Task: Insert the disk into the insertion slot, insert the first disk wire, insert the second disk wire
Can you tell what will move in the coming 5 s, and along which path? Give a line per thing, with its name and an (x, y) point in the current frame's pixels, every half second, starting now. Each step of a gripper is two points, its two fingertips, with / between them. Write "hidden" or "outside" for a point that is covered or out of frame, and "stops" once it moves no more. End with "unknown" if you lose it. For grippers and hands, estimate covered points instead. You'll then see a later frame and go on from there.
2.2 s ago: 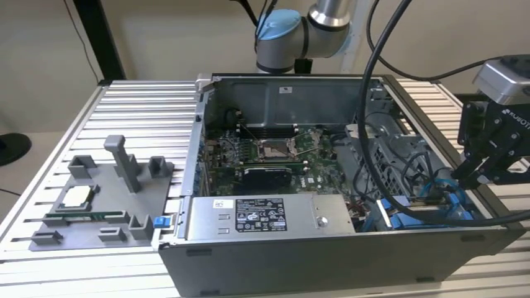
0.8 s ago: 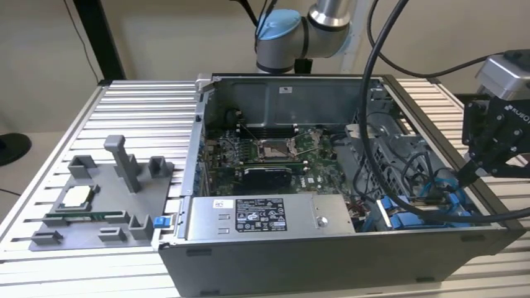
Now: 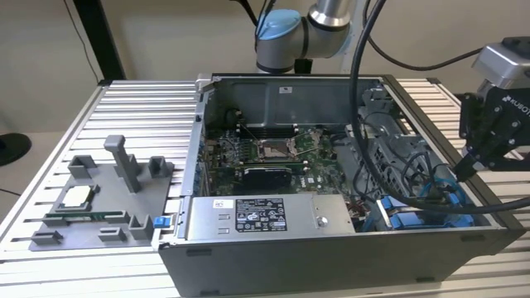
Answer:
gripper: (463, 172)/(463, 172) (456, 169)/(456, 169) (455, 168)/(455, 168) (467, 168)/(467, 168) (481, 168)/(481, 168) (470, 142)/(516, 190) (463, 145)/(508, 194) (458, 147)/(501, 195) (456, 147)/(499, 195) (455, 146)/(498, 195) (467, 173)/(467, 173)

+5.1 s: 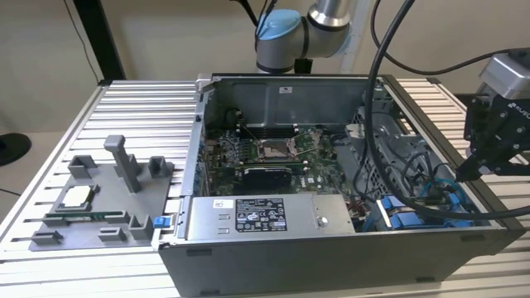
black disk cable: (422, 168) (422, 167) (421, 167) (420, 166) (419, 165) (418, 164) (416, 163) (414, 164) (413, 166) stops
gripper: (467, 173)/(467, 173) (467, 173)/(467, 173) (471, 166)/(471, 166) (469, 162)/(469, 162) (466, 159)/(466, 159) (463, 156)/(463, 156) (457, 155)/(457, 155) (451, 153)/(451, 153) (444, 153)/(444, 153) (433, 153)/(433, 153) (428, 156)/(428, 156)

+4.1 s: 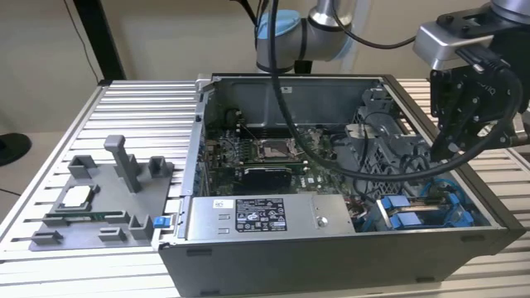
gripper: (441, 153)/(441, 153) (431, 153)/(431, 153) (429, 158)/(429, 158) (431, 166)/(431, 166) (432, 174)/(432, 174) (430, 179)/(430, 179) (427, 184)/(427, 184) (429, 187)/(429, 187) stops

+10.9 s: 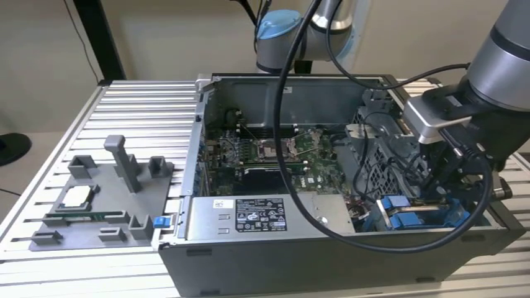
gripper: (431, 190)/(431, 190) (430, 191)/(430, 191) (430, 191)/(430, 191) (430, 190)/(430, 190) (430, 190)/(430, 190) (430, 191)/(430, 191) (429, 191)/(429, 191) (429, 192)/(429, 192) (427, 193)/(427, 193) (428, 195)/(428, 195) (414, 165)/(448, 216)

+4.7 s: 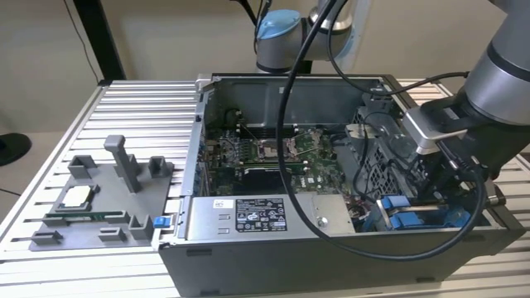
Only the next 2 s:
gripper: (422, 182)/(437, 205) (416, 163)/(450, 214) (421, 154)/(458, 206) (429, 140)/(470, 193) (431, 137)/(473, 190)

